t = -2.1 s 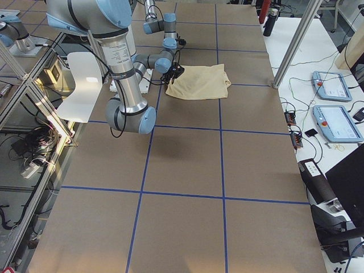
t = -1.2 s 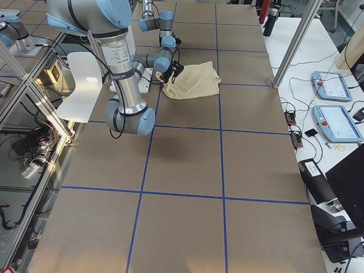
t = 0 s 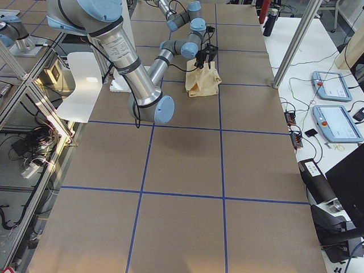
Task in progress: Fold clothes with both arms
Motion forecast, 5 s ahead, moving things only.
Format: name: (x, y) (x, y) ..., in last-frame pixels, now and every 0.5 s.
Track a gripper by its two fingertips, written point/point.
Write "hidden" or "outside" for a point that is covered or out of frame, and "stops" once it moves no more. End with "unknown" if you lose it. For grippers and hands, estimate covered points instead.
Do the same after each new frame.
robot's left gripper: (201, 59)/(202, 59) (207, 58)/(207, 59) (209, 62)/(210, 62) (209, 62)/(211, 62) (210, 56)/(216, 57) (208, 47)/(214, 48) (202, 41)/(208, 42) stops
robot's right gripper: (201, 69)/(201, 69) (210, 72)/(210, 72) (213, 73)/(213, 73) (214, 75)/(214, 75) (218, 71)/(214, 78) (212, 68)/(207, 77) (203, 71)/(203, 80) (201, 72)/(202, 80) (205, 73)/(207, 81) (218, 72)/(220, 80) (226, 75)/(228, 82)

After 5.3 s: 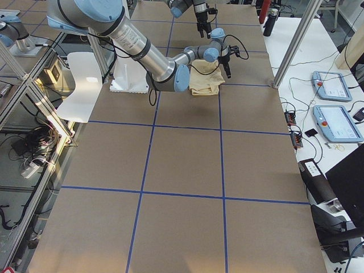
robot's left gripper: (203, 38)/(209, 39) (202, 38)/(208, 39) (202, 38)/(208, 39) (202, 38)/(208, 39) (202, 38)/(208, 39) (202, 36)/(208, 37) (207, 25)/(209, 27) (214, 14)/(216, 17) (218, 10)/(220, 14) (219, 7)/(220, 13) outside/(215, 6)
robot's right gripper: (226, 70)/(229, 78) (216, 67)/(218, 75) (211, 73)/(212, 81) (214, 78)/(216, 86) (223, 84)/(225, 92) (227, 79)/(229, 87) (230, 79)/(231, 88) (231, 94)/(232, 105) (227, 113)/(229, 124) (228, 134)/(231, 146) (219, 150)/(223, 165)

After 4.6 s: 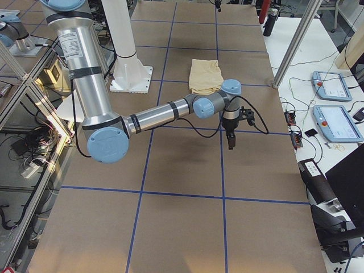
robot's left gripper: (219, 6)/(219, 12) outside/(215, 5) outside outside outside outside stops
robot's right gripper: (228, 137)/(231, 149) (218, 152)/(221, 168) (202, 170)/(206, 189) (198, 173)/(201, 192) (200, 171)/(202, 191) (200, 174)/(203, 194) (200, 173)/(203, 193) (201, 172)/(203, 192) (203, 172)/(203, 192) stops

